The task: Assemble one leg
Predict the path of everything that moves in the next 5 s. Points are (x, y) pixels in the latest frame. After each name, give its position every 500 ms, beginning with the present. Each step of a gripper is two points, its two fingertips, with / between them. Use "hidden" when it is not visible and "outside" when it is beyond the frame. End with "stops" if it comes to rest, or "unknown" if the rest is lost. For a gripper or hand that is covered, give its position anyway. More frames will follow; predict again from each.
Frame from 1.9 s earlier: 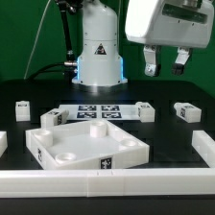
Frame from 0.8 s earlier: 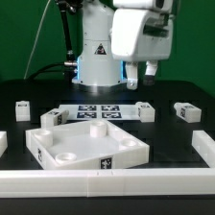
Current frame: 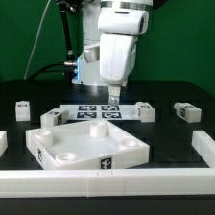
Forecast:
white square tabletop: (86, 146) (86, 146) (86, 146) (86, 146) (85, 147) (82, 148) (81, 148) (98, 149) (127, 151) (126, 151) (154, 152)
gripper: (115, 103)/(119, 96) (96, 113)/(90, 103) (89, 117)/(82, 106) (82, 127)/(73, 115) (82, 140)/(73, 125) (79, 135)/(76, 129) (78, 133)/(77, 131) (86, 133)/(86, 131) (130, 137)/(130, 135) (129, 137)/(129, 136) (157, 138)/(156, 137)

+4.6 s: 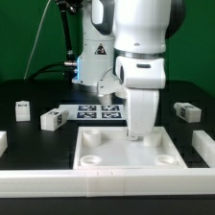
white square tabletop: (128, 151) (160, 152) (161, 152) stops
gripper: (130, 137)/(130, 136) (159, 138)/(158, 137) (160, 139)/(159, 137) (163, 145)/(156, 131) (164, 141)/(157, 126) (170, 109)/(166, 99) (164, 108)/(174, 100) (176, 103)/(202, 100) (178, 102)/(207, 99) (185, 102)/(211, 100) (181, 102)/(207, 99)

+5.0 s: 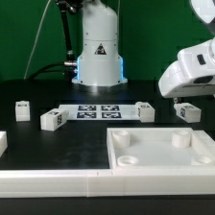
white table leg with tags: (188, 112) (188, 112) (188, 112) (187, 112) (186, 112) (187, 91) (187, 95) (184, 89) (183, 88) (184, 89) (191, 99)
gripper: (181, 102)/(207, 99) (178, 108)/(202, 105) (175, 113)/(199, 109) (180, 112)/(194, 110) (182, 112)/(192, 110) (182, 91)/(193, 90) (185, 96)/(197, 94) (177, 89)/(189, 87) (175, 91)/(187, 89) (176, 90)/(191, 88) (190, 98)/(205, 95)

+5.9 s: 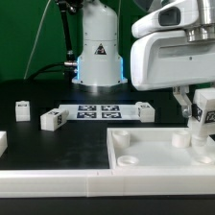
white table leg with tags: (204, 118) (208, 127) (207, 130) (206, 131) (205, 131) (204, 132) (204, 134) (203, 136) (204, 138) stops
gripper: (195, 113)/(212, 110) (199, 124)/outside (201, 128)/outside (199, 128)/outside (196, 130)/(213, 127) (196, 128)/(212, 125) (196, 129)/(212, 127) (194, 133)/(210, 131) (193, 136)/(209, 134) (184, 138)/outside (183, 138)/outside

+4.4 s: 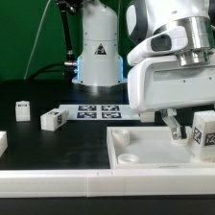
gripper: (184, 138)/outside (183, 138)/outside (181, 130)/outside (182, 133)/outside (185, 128)/outside (192, 127)/outside (200, 125)/outside (197, 123)/outside (196, 121)/outside (199, 120)/(213, 127) (190, 119)/outside

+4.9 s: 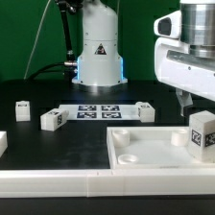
gripper: (192, 118)/outside (184, 122)/outside (185, 127)/outside (187, 130)/outside (198, 128)/outside (196, 127)/outside (195, 125)/outside (198, 124)/(213, 130) (202, 124)/(211, 131) (197, 122)/outside (191, 122)/outside

